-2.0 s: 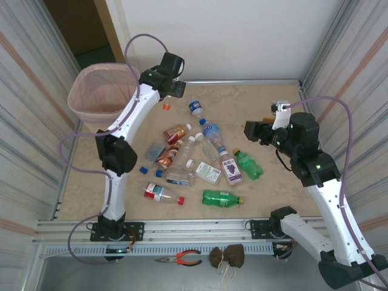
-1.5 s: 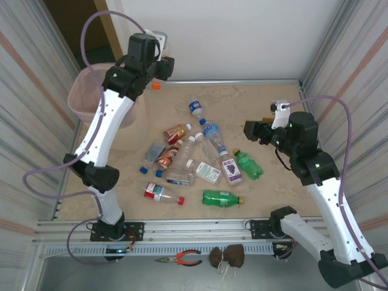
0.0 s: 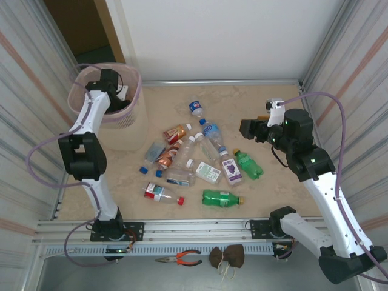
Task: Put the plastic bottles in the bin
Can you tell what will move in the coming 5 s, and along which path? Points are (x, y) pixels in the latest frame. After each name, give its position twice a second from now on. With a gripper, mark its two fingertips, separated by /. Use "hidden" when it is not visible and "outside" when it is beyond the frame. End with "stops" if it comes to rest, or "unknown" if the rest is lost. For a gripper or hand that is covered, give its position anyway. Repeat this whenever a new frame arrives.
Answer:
Pepsi bottle with blue cap: (196, 109) (196, 109) (196, 109) (196, 109) (196, 109) (196, 109) (195, 107) (195, 101) (199, 94) (201, 110) (196, 140)
robot's left gripper: (121, 114)/(133, 115) (122, 119)/(137, 119) (114, 105)/(131, 106) (108, 98)/(126, 98) (107, 98)/(125, 97) (109, 98)/(127, 97) (114, 100)/(131, 99) (116, 100)/(132, 99) (122, 101)/(136, 101) (143, 104)/(155, 108) (174, 121)/(184, 132)
robot's right gripper: (242, 120)/(257, 118) (240, 121)/(256, 119) (233, 116)/(248, 114) (205, 106)/(219, 102) (192, 105)/(205, 101) (192, 114)/(204, 109) (192, 118)/(204, 114) (191, 108)/(200, 105) (201, 101)/(209, 95) (208, 120)/(212, 108) (207, 139)/(205, 129)

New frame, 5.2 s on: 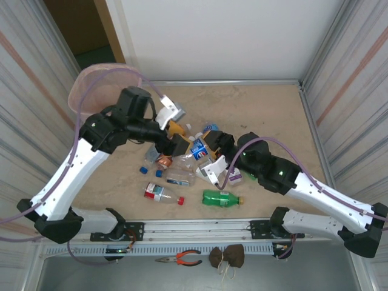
Pepsi bottle with blue cap: (194, 153) (193, 152) (193, 152) (193, 152) (177, 130) (137, 96) (114, 79) hidden hidden (116, 107) hidden
robot's left gripper: (184, 132)/(192, 145) (192, 147)/(200, 162) (197, 151)/(202, 162) (196, 151)/(201, 161) (175, 133)/(182, 140) (133, 97)/(143, 100) (107, 82)/(118, 83) (101, 101)/(112, 103) (107, 115)/(118, 118) (110, 112)/(125, 114) (106, 106)/(121, 106)
robot's right gripper: (208, 145)/(204, 136) (208, 146)/(203, 139) (206, 147)/(201, 141) (208, 150)/(200, 141) (216, 157)/(211, 140) (207, 149)/(221, 129) (210, 146)/(228, 128) (209, 148)/(226, 130) (215, 139)/(235, 125) (240, 129)/(260, 128) (242, 150)/(258, 149)

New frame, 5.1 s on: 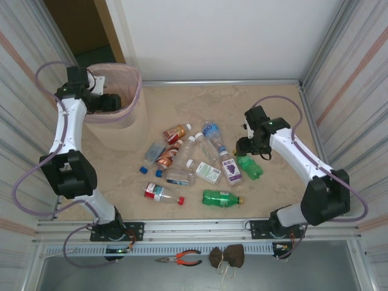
green bottle with yellow cap: (249, 165) (249, 165) (248, 165) (249, 165) (251, 161) (247, 148) (240, 132) (238, 122) (238, 123) (235, 123) (216, 119)
robot's left gripper: (105, 105)/(119, 104) (105, 102)/(118, 100) (101, 101)/(114, 97) (101, 100)/(114, 96) (100, 100)/(113, 96) (100, 87)/(114, 86) (159, 85)/(170, 90) (213, 106)/(223, 114) (237, 116)/(246, 126) (237, 120)/(243, 129) (223, 112)/(230, 121)
robot's right gripper: (241, 152)/(256, 150) (235, 150)/(246, 148) (237, 154)/(246, 151) (241, 153)/(249, 151) (241, 152)/(247, 151) (240, 129)/(246, 127) (238, 107)/(244, 106) (242, 97)/(248, 97) (242, 96)/(248, 96) (241, 97)/(247, 98) (240, 99)/(255, 99)

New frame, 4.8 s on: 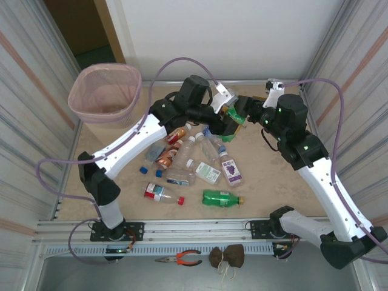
green bottle with yellow cap: (233, 122) (192, 114) (151, 106) (110, 98) (113, 92) (115, 97) (116, 102) (115, 102) (114, 101) (114, 101) hidden
robot's left gripper: (233, 118)/(239, 127) (185, 90)/(194, 95) (116, 73)/(128, 75) (105, 100)/(113, 91) (112, 99)/(114, 86) (119, 105)/(120, 93) (121, 112)/(122, 94) (117, 104)/(118, 83) (110, 91)/(112, 69) (111, 98)/(121, 86) (114, 108)/(128, 103)
robot's right gripper: (238, 97)/(252, 98) (251, 100)/(267, 101) (252, 102)/(269, 103) (251, 104)/(267, 104) (258, 106)/(275, 108) (264, 107)/(281, 109) (264, 108)/(281, 110) (264, 108)/(281, 110) (255, 111)/(271, 112) (235, 123)/(249, 123) (220, 150)/(233, 147)

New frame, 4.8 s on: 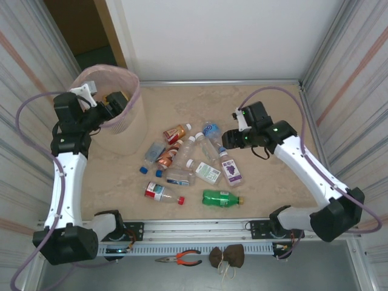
clear bottle with white cap and label: (208, 149) (208, 149) (208, 149) (208, 149) (209, 146) (213, 137) (215, 129) (216, 124) stops
bin with pink liner: (108, 109) (101, 111) stops
robot's left gripper: (114, 103)/(126, 97) (115, 114)/(129, 111) (116, 107)/(130, 104) (116, 97)/(129, 93) (114, 91)/(128, 90) (131, 91)/(141, 92) (166, 93)/(173, 102) (194, 106)/(195, 123) (211, 122)/(208, 135) (212, 122)/(207, 136) (213, 125)/(210, 134)
robot's right gripper: (225, 141)/(239, 139) (209, 147)/(220, 142) (200, 141)/(209, 136) (199, 142)/(207, 137) (201, 141)/(208, 138) (203, 127)/(210, 124) (211, 117)/(218, 113) (216, 115)/(222, 108) (219, 115)/(224, 106) stops

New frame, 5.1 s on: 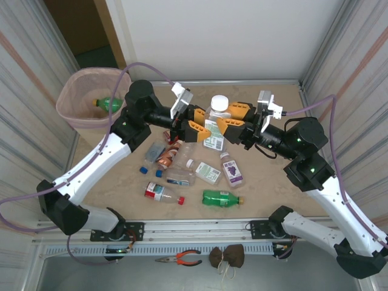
clear bottle with white cap and label: (216, 124) (186, 103) (151, 84) (102, 81) (87, 94) hidden hidden hidden hidden hidden hidden
robot's left gripper: (213, 125)/(210, 134) (194, 108)/(195, 115) (144, 88)/(151, 94) (90, 87)/(101, 90) (80, 103)/(91, 106) (85, 113)/(97, 117) (91, 114)/(108, 119) (100, 100)/(118, 102) (102, 92)/(121, 95) (125, 101)/(138, 109) (128, 104)/(140, 116)
robot's right gripper: (220, 118)/(225, 108) (224, 120)/(234, 106) (220, 119)/(230, 105) (213, 118)/(223, 105) (211, 118)/(221, 105) (210, 119)/(220, 106) (212, 119)/(222, 106) (215, 120)/(226, 109) (220, 121)/(233, 111) (221, 133)/(235, 127) (226, 147)/(238, 145)

